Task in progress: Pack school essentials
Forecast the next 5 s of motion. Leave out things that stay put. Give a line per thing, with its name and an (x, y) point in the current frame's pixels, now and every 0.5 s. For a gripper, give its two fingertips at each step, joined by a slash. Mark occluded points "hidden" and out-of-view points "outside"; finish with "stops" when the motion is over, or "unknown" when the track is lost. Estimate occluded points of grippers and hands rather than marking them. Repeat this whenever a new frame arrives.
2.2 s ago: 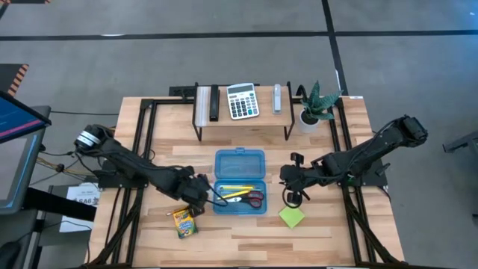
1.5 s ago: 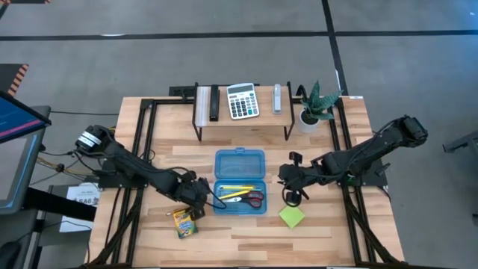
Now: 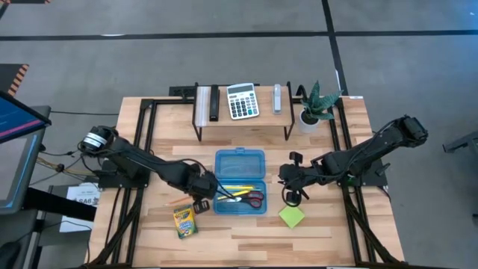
orange pencil: (187, 199) (221, 195) (239, 194) stops
robot's left gripper: (204, 192)/(204, 193) (234, 189)/(234, 189) (257, 195)/(257, 195) (248, 188)/(247, 196) (227, 185)/(227, 192) (201, 183)/(202, 188) (199, 182)/(200, 187) (197, 183)/(198, 187) (196, 185)/(198, 191) (195, 188)/(196, 195) (195, 190)/(196, 193)
robot's right gripper: (278, 183)/(279, 176) (286, 172)/(288, 166) (290, 170)/(291, 164) (288, 171)/(290, 165) (288, 174)/(289, 168) stops

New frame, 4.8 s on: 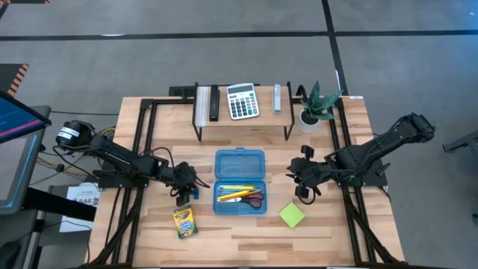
blue eraser: (196, 193) (196, 193) (200, 190) (204, 188) hidden (220, 194) (223, 197) stops
robot's left gripper: (195, 190)/(196, 194) (196, 190)/(196, 190) (198, 188)/(198, 188) (207, 185)/(207, 185) (222, 196)/(222, 196) (225, 188)/(225, 193) (237, 182)/(237, 189) (242, 181)/(242, 188) stops
robot's right gripper: (286, 175)/(287, 169) (286, 175)/(287, 169) (285, 175)/(286, 169) (284, 173)/(286, 167) (285, 173)/(286, 167) (287, 182)/(286, 175) (297, 210)/(294, 203) (300, 225)/(293, 211) (300, 225)/(293, 212) (300, 221)/(295, 213) (299, 219)/(297, 216)

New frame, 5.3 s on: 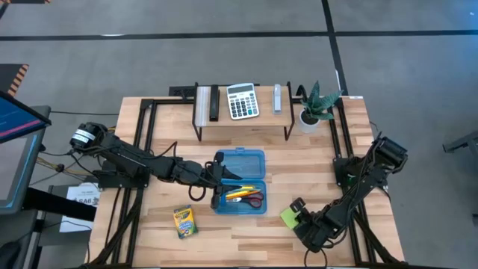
green sticky note pad: (292, 217) (290, 212) (282, 208) (259, 201) (252, 198) stops
robot's left gripper: (242, 180)/(242, 186) (242, 179)/(242, 185) (237, 180)/(237, 187) (235, 181)/(236, 188) (235, 181)/(235, 189) (234, 182)/(234, 189) (222, 182)/(224, 187) (202, 187)/(205, 191) (186, 196)/(191, 199) (184, 207)/(188, 208) (179, 218)/(182, 219)
robot's right gripper: (298, 221)/(296, 218) (296, 215)/(296, 215) (290, 210)/(290, 210) (264, 207)/(264, 207) (258, 205)/(256, 202) (263, 207)/(258, 196) (272, 200)/(268, 189) (272, 191)/(269, 180) (265, 170)/(263, 160) stops

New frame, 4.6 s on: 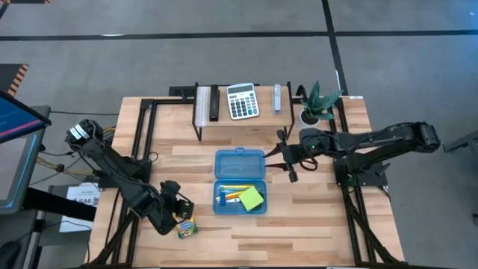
yellow crayon box: (184, 222) (184, 222) (184, 222) (184, 222) hidden (184, 222) (184, 222) (184, 222) (185, 221) (198, 218) (209, 220)
robot's left gripper: (184, 207)/(187, 208) (180, 222)/(182, 222) (177, 229)/(180, 230) (187, 215)/(190, 215) (186, 216)/(189, 217) (189, 213)/(194, 218) (172, 216)/(181, 228) (164, 223)/(171, 236) (170, 215)/(176, 228) (183, 212)/(188, 225) (198, 218)/(203, 232)
robot's right gripper: (265, 166)/(263, 157) (267, 171)/(264, 163) (266, 174)/(263, 165) (266, 175)/(264, 166) (266, 175)/(264, 166) (267, 175)/(264, 166) (269, 183)/(265, 175) (258, 198)/(254, 190) (249, 204)/(244, 196) (254, 216)/(249, 209) (260, 228)/(255, 222)

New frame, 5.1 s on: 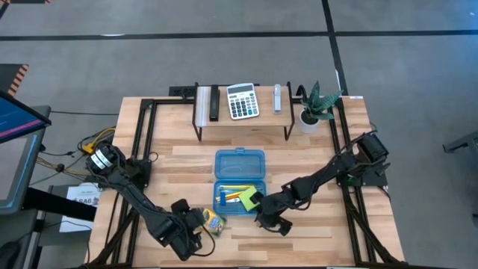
orange pencil: (239, 194) (230, 185) (229, 183) (229, 183) (229, 183) (229, 183) (229, 183) (229, 183) (229, 183) (229, 183) hidden
green sticky note pad: (251, 198) (243, 184) (242, 181) stops
yellow crayon box: (211, 221) (211, 221) (211, 221) (211, 221) (211, 221) (211, 221) (211, 221) hidden hidden (219, 214) (224, 193)
blue plastic pencil case: (240, 182) (229, 171) stops
red and black scissors: (246, 200) (238, 188) stops
yellow pencil: (238, 187) (229, 177) (227, 176) (226, 176) (226, 176) (226, 176) (226, 176) (226, 176) (226, 176) (226, 176) hidden
yellow pen: (234, 195) (226, 185) (225, 184) (225, 184) (225, 184) (225, 184) (225, 184) (225, 184) (225, 184) (225, 184) hidden
robot's left gripper: (196, 217)/(201, 231) (189, 210)/(195, 224) (201, 211)/(205, 226) (210, 209)/(209, 227) (212, 210)/(208, 227) (216, 211)/(210, 230) (218, 215)/(212, 233) (210, 214)/(204, 232) (208, 215)/(204, 230) (218, 211)/(216, 226) (226, 180)/(230, 193)
robot's right gripper: (260, 228)/(255, 222) (254, 206)/(251, 200) (254, 204)/(251, 198) (260, 204)/(257, 197) (264, 211)/(260, 204) (264, 211)/(260, 204) (264, 211)/(261, 205) (265, 211)/(262, 205) (265, 212)/(262, 205) (275, 216)/(271, 209) (285, 218)/(281, 210)

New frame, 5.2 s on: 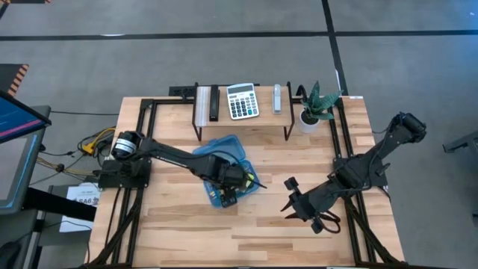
robot's left gripper: (226, 180)/(230, 193) (219, 180)/(225, 196) (217, 174)/(222, 189) (215, 160)/(220, 167) (202, 163)/(202, 163) (191, 169)/(191, 169) (189, 168)/(189, 168) (191, 164)/(191, 164) (195, 161)/(195, 161) (198, 161)/(198, 161) (201, 161)/(201, 161)
robot's right gripper: (286, 218)/(282, 211) (286, 218)/(281, 210) (280, 198)/(277, 191) (269, 171)/(268, 164) (264, 160)/(265, 156) (260, 169)/(260, 169) (258, 192)/(258, 191) (256, 178)/(256, 178) (252, 159)/(252, 158) stops

